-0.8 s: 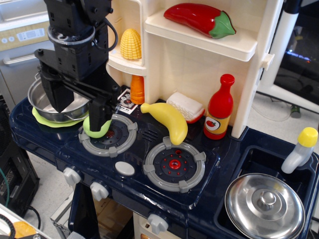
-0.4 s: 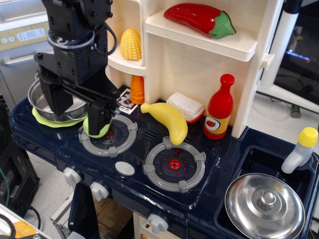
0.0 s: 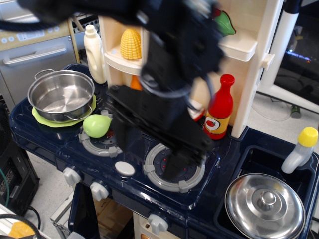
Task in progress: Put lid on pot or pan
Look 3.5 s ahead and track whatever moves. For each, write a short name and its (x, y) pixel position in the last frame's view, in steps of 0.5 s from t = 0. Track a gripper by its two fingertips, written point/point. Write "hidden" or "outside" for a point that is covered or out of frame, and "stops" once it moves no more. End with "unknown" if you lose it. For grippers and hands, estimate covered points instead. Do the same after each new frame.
silver metal lid: (265, 206) (265, 206) (265, 206) (264, 207) (260, 209) (203, 169) (110, 122) (67, 100)
black gripper: (124, 151)/(167, 178) (177, 164)/(219, 190) (230, 177)/(270, 202) (252, 191)/(282, 209) (251, 202)/(269, 213) (199, 160)/(215, 170) (105, 114)/(120, 122) (61, 96)/(75, 103)

